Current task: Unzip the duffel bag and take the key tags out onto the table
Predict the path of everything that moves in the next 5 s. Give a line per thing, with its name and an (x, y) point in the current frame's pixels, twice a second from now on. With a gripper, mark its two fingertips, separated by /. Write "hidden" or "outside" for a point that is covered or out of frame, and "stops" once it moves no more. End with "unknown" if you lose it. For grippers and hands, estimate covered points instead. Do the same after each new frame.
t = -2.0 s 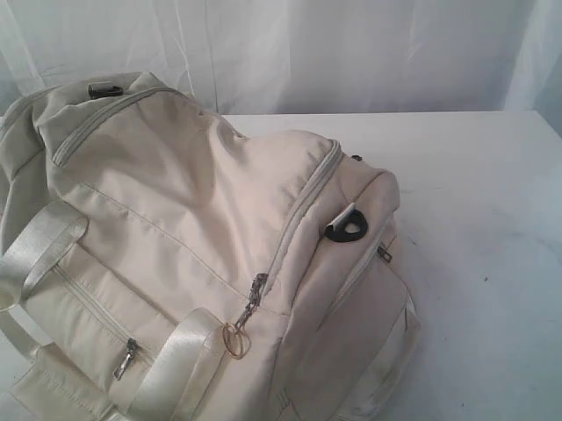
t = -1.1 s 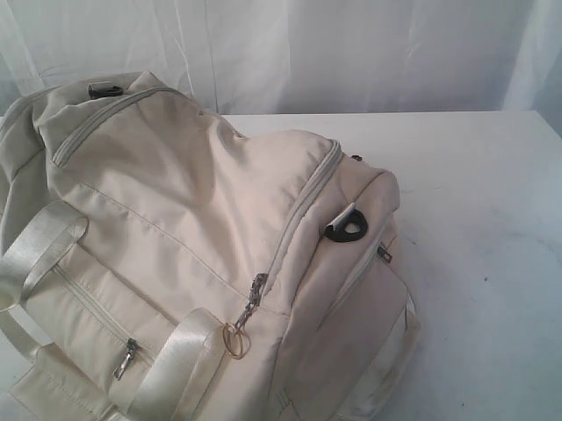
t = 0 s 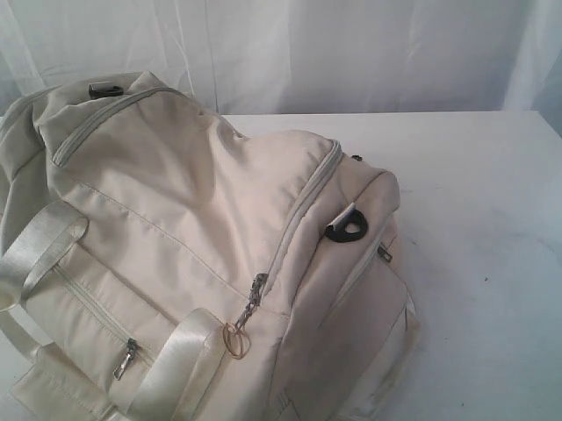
robot's left gripper: outside outside outside outside outside outside outside outside outside (6, 82)/(70, 80) (31, 87)/(42, 88)
robot's right gripper: outside (484, 207)/(484, 207) (487, 138)/(487, 138) (397, 216)/(444, 215) (378, 238)/(429, 238) (379, 237)/(430, 237) (381, 232)/(433, 233) (381, 232)/(433, 234) (370, 236)/(417, 245) (310, 261)/(351, 286) (315, 276)/(318, 278)

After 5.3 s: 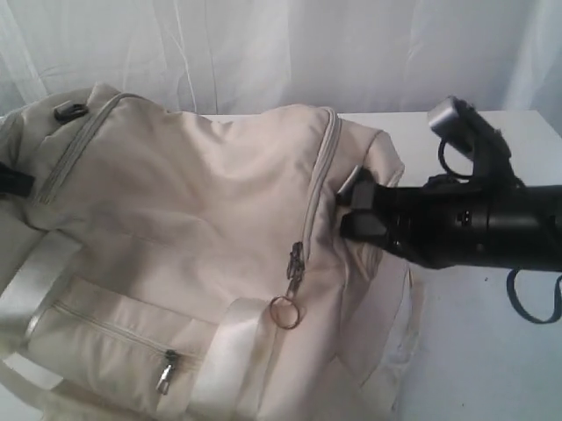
beige duffel bag: (202, 261) (207, 266) (212, 271) (212, 275) (212, 278) (212, 279) (215, 278) (218, 277) (218, 276) (211, 278) (209, 279)
robot's left gripper: (1, 116)/(12, 118) outside outside outside outside outside outside outside outside outside outside
robot's right gripper: (339, 228)/(342, 229) (365, 172)/(369, 173) (373, 160)/(377, 161) (376, 172)/(386, 174) (329, 137)/(378, 148) (331, 154)/(339, 156) (383, 150)/(391, 151) (410, 154)/(418, 156) (427, 138)/(460, 146) (415, 134)/(464, 143) (380, 217)/(427, 212)

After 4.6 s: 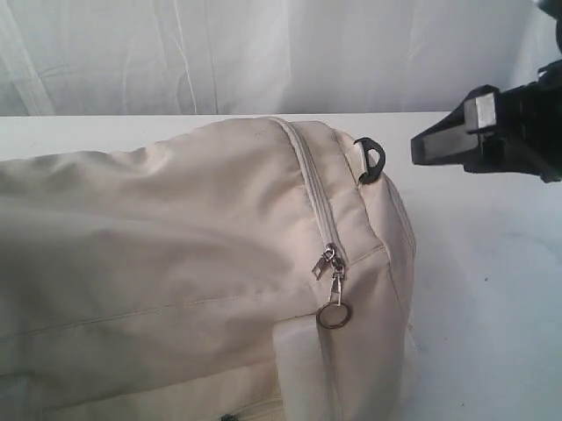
robot's left gripper: outside outside outside outside outside outside outside outside/(3, 145) (97, 131)/(114, 187) (229, 197)/(254, 257) (262, 199)/(289, 249)
robot's right gripper: (407, 151)/(455, 158) (377, 223)/(424, 218) (389, 230)/(396, 230) (394, 253)/(396, 253) (389, 255)/(390, 255) (378, 253)/(392, 251) (366, 245)/(404, 239) (358, 263)/(392, 250) (357, 272)/(387, 255) (358, 269)/(388, 251) (380, 281)/(410, 258)

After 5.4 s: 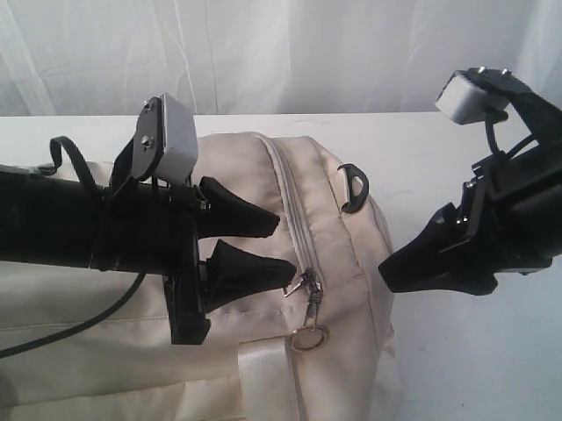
robot's left gripper: (262, 207)/(287, 259) (274, 234)/(295, 289) (273, 238)/(293, 294) (278, 253)/(295, 301) (278, 258)/(291, 293) (284, 263)/(299, 306) (287, 271)/(302, 306) (289, 274)/(296, 289) (295, 254)/(301, 270) (301, 253)/(308, 270) (336, 217)/(339, 223)
robot's right gripper: (379, 277)/(410, 254) (379, 276)/(410, 254) (379, 276)/(410, 253) (379, 275)/(410, 252) (379, 275)/(410, 252) (379, 275)/(410, 252) (379, 275)/(410, 253) (379, 275)/(410, 253) (376, 279)/(413, 252) (336, 288)/(347, 280) (348, 295)/(353, 291)

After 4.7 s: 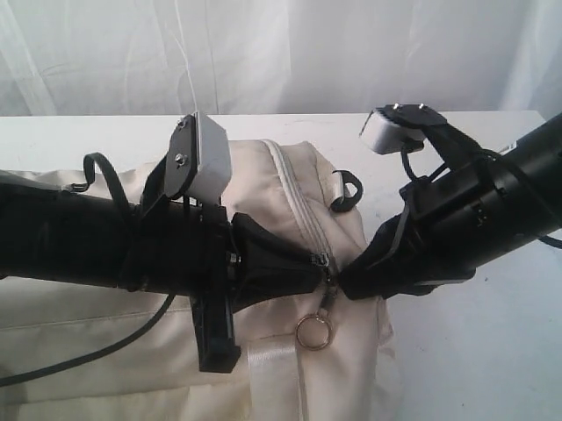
robot's left gripper: (305, 249)/(312, 265) (345, 148)/(348, 152) (307, 223)/(309, 226) (302, 234)/(322, 268) (313, 255)/(334, 287) (323, 258)/(343, 287) (331, 273)/(350, 300) (335, 277)/(347, 293) (339, 278)/(342, 281) (331, 243)/(333, 246) (328, 182)/(331, 185)
robot's right gripper: (342, 290)/(348, 286) (352, 301)/(357, 297) stops

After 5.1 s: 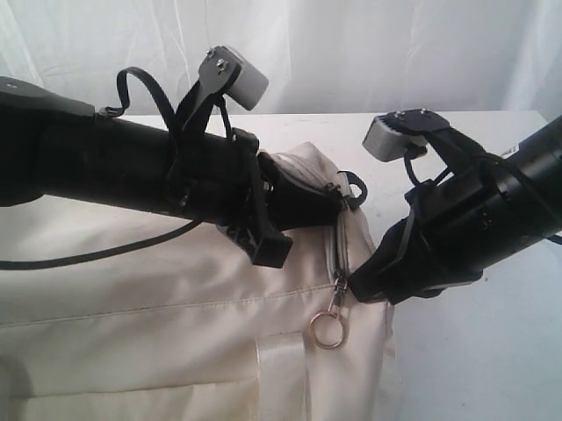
robot's left gripper: (327, 167)/(330, 170) (315, 139)/(319, 141) (230, 48)/(233, 48) (243, 89)/(246, 91) (243, 66)/(265, 126) (266, 80)/(289, 130) (276, 79)/(290, 137) (274, 100)/(280, 137) (276, 92)/(284, 149) (274, 76)/(284, 129) (288, 75)/(296, 123)
robot's right gripper: (351, 299)/(356, 295) (353, 295)/(358, 291) (364, 304)/(368, 299) (365, 305)/(369, 301) (363, 303)/(367, 299) (362, 300)/(366, 295) stops

